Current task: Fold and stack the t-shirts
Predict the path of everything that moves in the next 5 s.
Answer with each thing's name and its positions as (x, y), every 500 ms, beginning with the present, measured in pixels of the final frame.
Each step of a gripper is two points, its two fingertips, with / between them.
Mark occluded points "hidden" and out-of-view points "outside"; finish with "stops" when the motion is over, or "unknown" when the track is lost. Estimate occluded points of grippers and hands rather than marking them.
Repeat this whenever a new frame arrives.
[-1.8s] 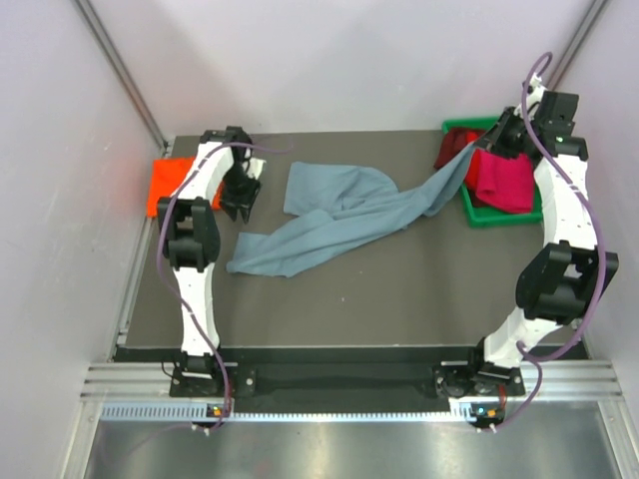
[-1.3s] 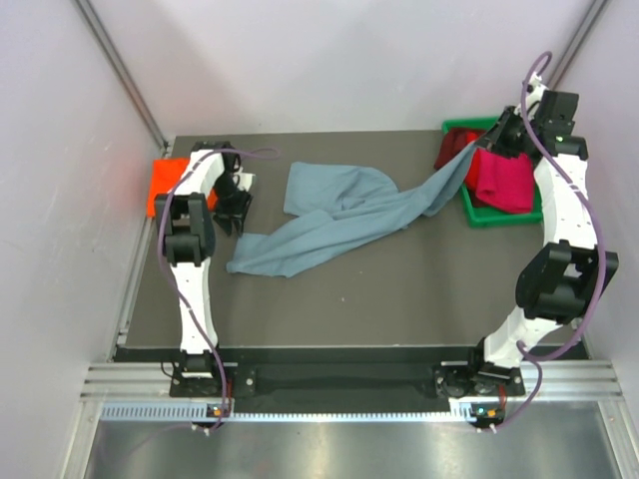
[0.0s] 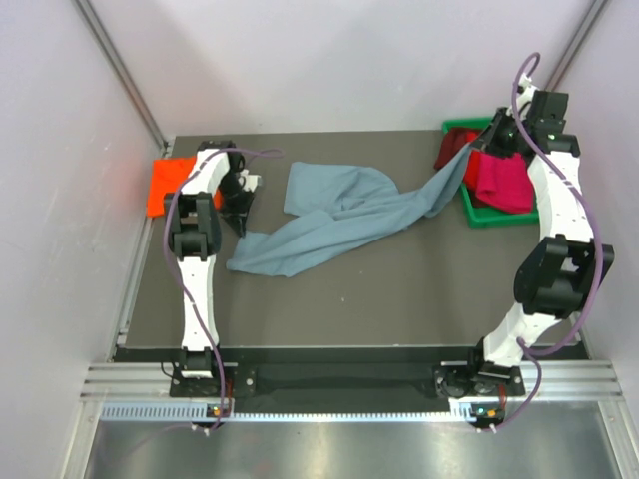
blue-grey t-shirt: (341, 214) (359, 172) (369, 144) (343, 194) (337, 210) stops
robot's left gripper: (244, 237)/(244, 237) (233, 167)/(233, 167) (192, 95)/(192, 95) (209, 200)/(222, 203) (258, 185)/(266, 187) (268, 191)/(276, 192) (275, 199)/(283, 201) (278, 201)/(286, 202) (282, 199)/(290, 201) (286, 200)/(293, 201) (287, 200)/(295, 202)
robot's right gripper: (472, 145)/(472, 145) (501, 80)/(501, 80) (521, 58)/(521, 58) (473, 148)/(474, 148) (467, 153)/(467, 153) (469, 152)/(469, 152) (469, 151)/(469, 151) (468, 151)/(468, 151) (465, 150)/(465, 150) stops

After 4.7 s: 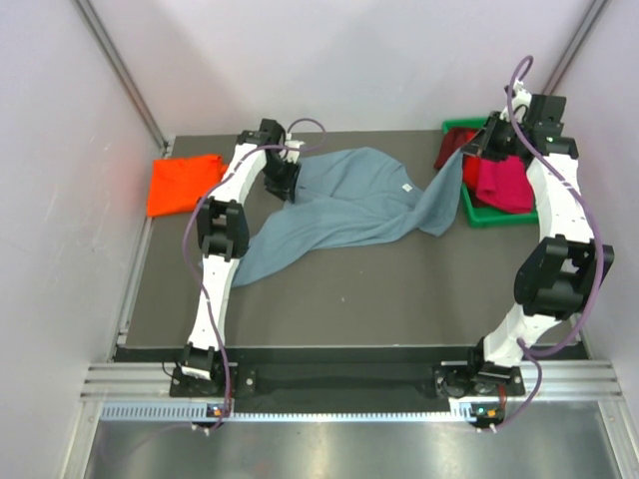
robot's left gripper: (287, 201)/(294, 203) (287, 200)/(295, 202) (284, 194)/(291, 195) (285, 197)/(293, 199) (285, 196)/(292, 198) (266, 170)/(275, 172) (258, 171)/(267, 174) (250, 187)/(260, 190) (245, 150)/(273, 161) (233, 128)/(234, 128) (217, 149)/(253, 162)
robot's right gripper: (462, 150)/(462, 150) (459, 151)/(459, 151) (455, 151)/(455, 151) (455, 151)/(455, 151) (455, 151)/(455, 151) (455, 146)/(455, 146) (454, 142)/(454, 142) (459, 131)/(459, 131) (455, 134)/(455, 134) (449, 143)/(449, 143) (444, 153)/(444, 153)

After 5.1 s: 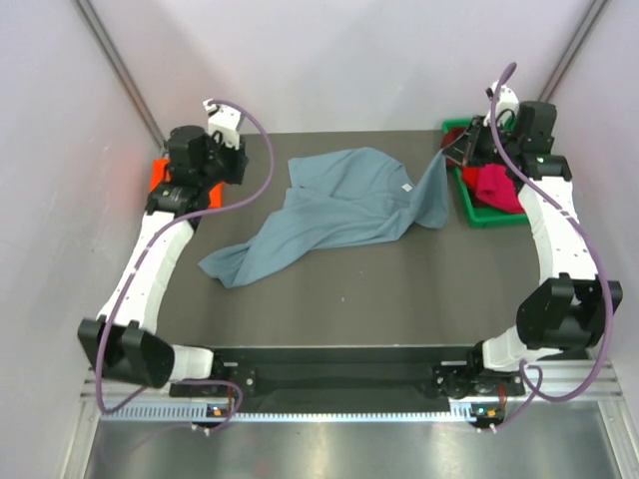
blue-grey t-shirt: (335, 209) (335, 209) (336, 210) (336, 211) (336, 211) (336, 211) (336, 210) (325, 182) (324, 151) (334, 159) (349, 207)
robot's left gripper: (241, 157)/(249, 160) (273, 167)/(299, 170) (277, 168)/(298, 166) (282, 185)/(299, 184) (283, 188)/(298, 188) (288, 190)/(300, 190) (293, 190)/(293, 190) (251, 131)/(251, 131) (213, 72)/(213, 72) (169, 83)/(169, 83) (178, 169)/(178, 169)
robot's right gripper: (444, 151)/(444, 151) (445, 156)/(445, 156) (445, 163)/(445, 163) (447, 163)/(447, 163) (447, 163)/(447, 163) (445, 164)/(445, 164) (444, 164)/(444, 164) (451, 134)/(451, 134) (504, 51)/(504, 51) (543, 52)/(543, 52) (513, 150)/(513, 150)

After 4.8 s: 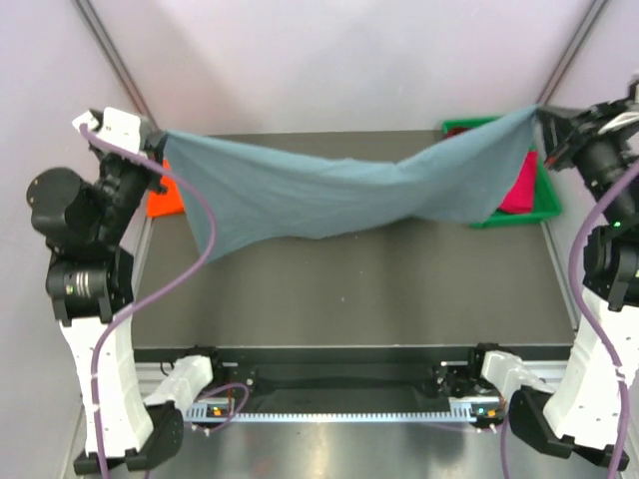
blue-grey t-shirt: (345, 187) (357, 249) (351, 208) (355, 134) (368, 160) (360, 202) (348, 195) (359, 146) (350, 179) (340, 218) (337, 232)
robot's left gripper: (164, 131)/(164, 131) (216, 217)/(216, 217) (230, 173)/(230, 173) (203, 77)/(203, 77) (161, 92)/(161, 92) (193, 173)/(193, 173) (218, 188)/(218, 188) (204, 101)/(204, 101) (211, 197)/(211, 197) (214, 243)/(214, 243) (220, 262)/(220, 262)
robot's right gripper: (544, 104)/(544, 104) (488, 179)/(488, 179) (475, 123)/(475, 123) (520, 22)/(521, 22) (531, 97)/(532, 97) (505, 152)/(505, 152) (479, 148)/(479, 148) (527, 57)/(527, 57) (505, 167)/(505, 167) (488, 231)/(488, 231) (475, 232)/(475, 232)

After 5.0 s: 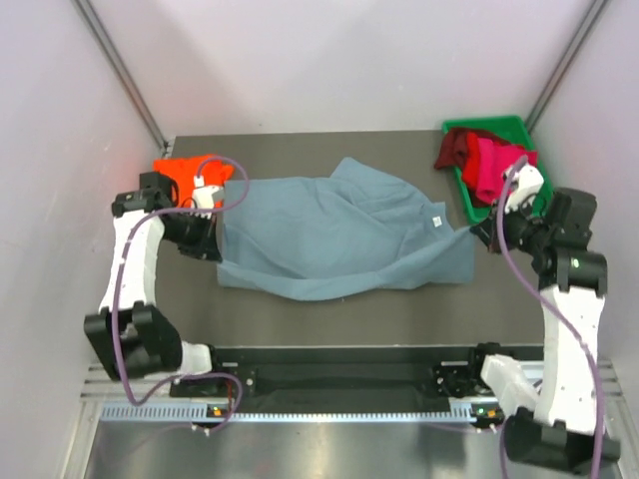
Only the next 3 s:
blue-grey t-shirt: (337, 233) (347, 171) (348, 116) (351, 121) (352, 132) (356, 114) (398, 97)
robot's left gripper: (222, 260)/(222, 260) (220, 149)/(220, 149) (172, 32)/(172, 32) (138, 6)/(138, 6) (171, 45)/(171, 45) (199, 57)/(199, 57) (147, 59)/(147, 59)
robot's right gripper: (475, 227)/(475, 227) (484, 111)/(484, 111) (544, 5)/(545, 5) outside outside (543, 8)/(543, 8) (620, 6)/(620, 6)

